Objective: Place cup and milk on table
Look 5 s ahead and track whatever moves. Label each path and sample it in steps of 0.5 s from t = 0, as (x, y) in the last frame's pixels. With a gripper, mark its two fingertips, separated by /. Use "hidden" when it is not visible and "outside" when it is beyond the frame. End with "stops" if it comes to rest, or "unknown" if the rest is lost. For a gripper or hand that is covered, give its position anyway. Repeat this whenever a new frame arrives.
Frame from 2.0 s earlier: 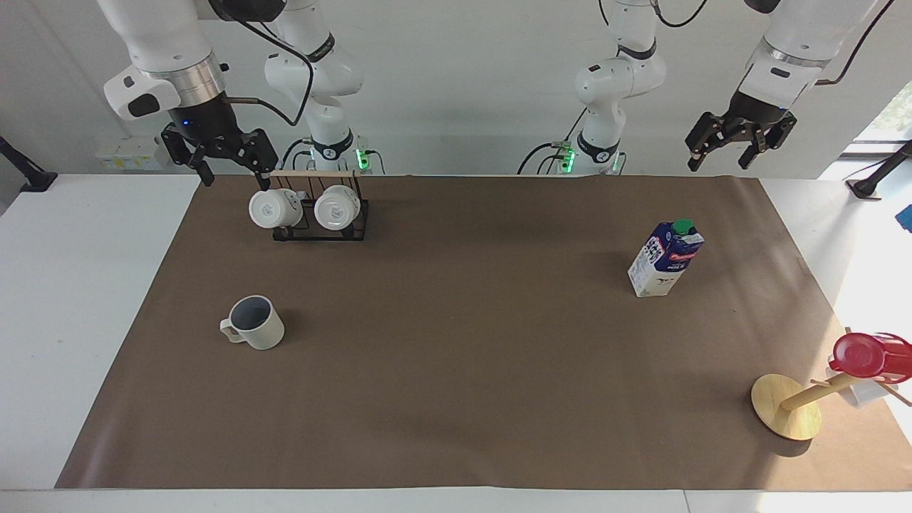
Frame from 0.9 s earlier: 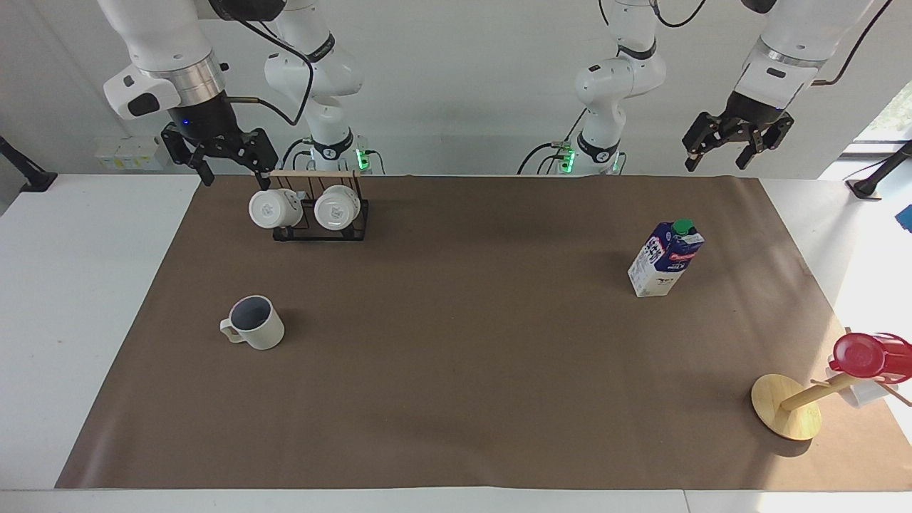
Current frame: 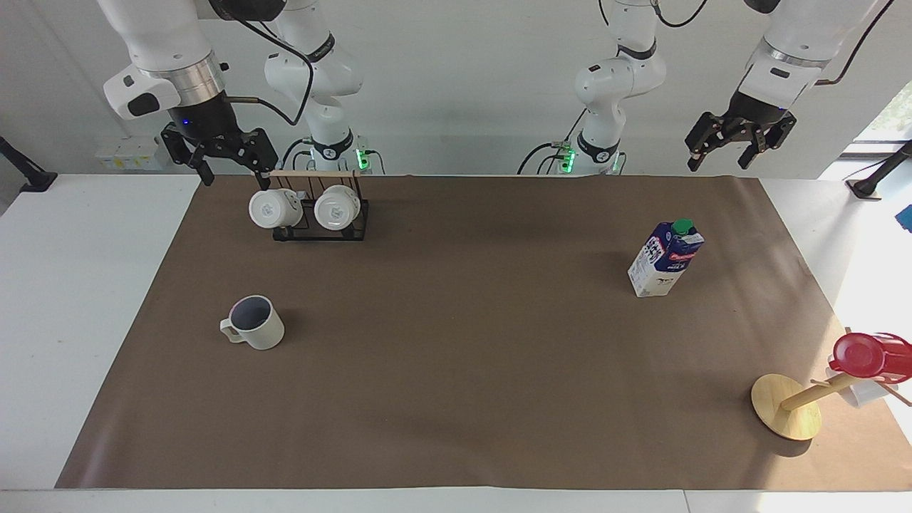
robot's right gripper: (211, 182)/(263, 186) (211, 182)/(263, 186) (211, 182)/(263, 186) (211, 182)/(263, 186) (211, 182)/(263, 186) (211, 182)/(263, 186) (211, 182)/(263, 186) (211, 182)/(263, 186) (211, 182)/(263, 186) (206, 186)/(258, 191) (221, 247)/(270, 252)

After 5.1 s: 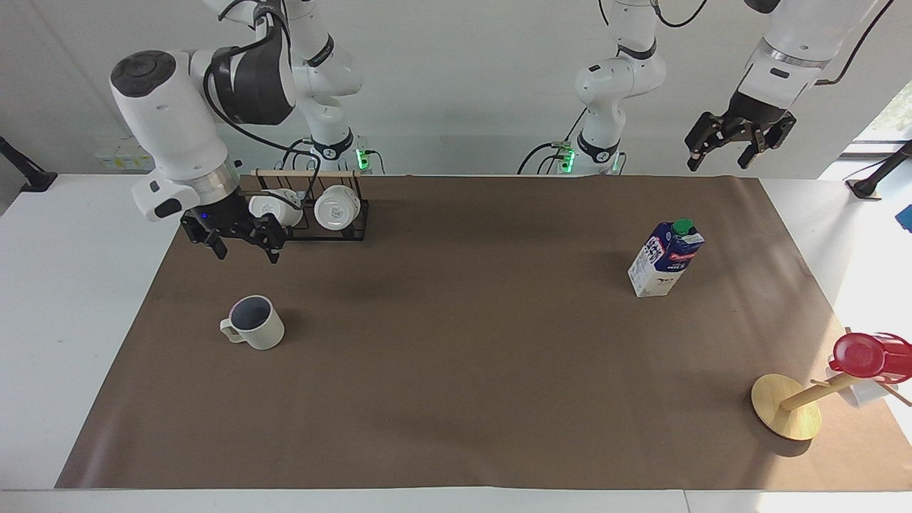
white mug with dark interior: (254, 322) (254, 322) (254, 322) (253, 322) (252, 321) (266, 321) (283, 321) (438, 279) (460, 269) (476, 266) (479, 266)
robot's left gripper: (694, 166)/(741, 164) (694, 166)/(741, 164) (694, 166)/(741, 164) (695, 166)/(741, 164) (693, 167)/(740, 164) (682, 185)/(727, 183) (673, 213)/(716, 210) (666, 222)/(708, 222) (658, 238)/(699, 239) (656, 240)/(697, 242) (664, 243)/(692, 244)
robot's right gripper: (227, 261)/(275, 265) (238, 296)/(283, 299) (246, 322)/(287, 324) (262, 324)/(288, 325) (273, 323)/(274, 323) (305, 318)/(307, 318) (404, 293)/(406, 293) (459, 282)/(461, 283) (489, 271)/(490, 271) (494, 270)/(496, 270) (483, 265)/(512, 272)

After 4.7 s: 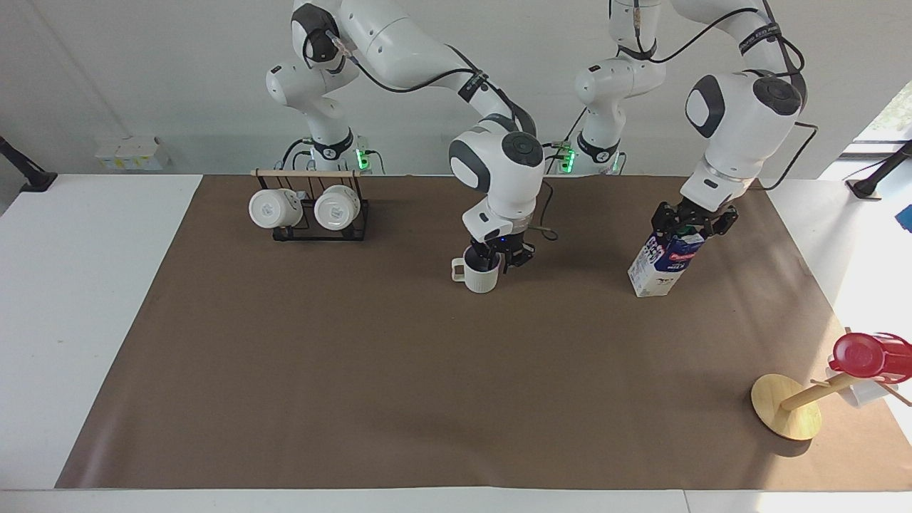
blue and white milk carton: (664, 258) (666, 259) (667, 258) (635, 253) (587, 252) (558, 255) (543, 259) stops
robot's left gripper: (660, 241)/(696, 243) (666, 244)/(690, 245) (671, 243)/(692, 244) (635, 236)/(656, 235) (588, 230)/(607, 229) (551, 239)/(569, 237) (539, 245)/(558, 243) (532, 244)/(566, 242) (552, 223)/(596, 220) (653, 195)/(704, 194) (681, 185)/(732, 185)
robot's right gripper: (492, 268)/(502, 271) (478, 264)/(515, 274) (449, 260)/(491, 272) (330, 229)/(375, 241) (262, 200)/(311, 210) (242, 180)/(293, 188) (233, 172)/(286, 179) (235, 169)/(287, 176) (231, 169)/(282, 176) stops

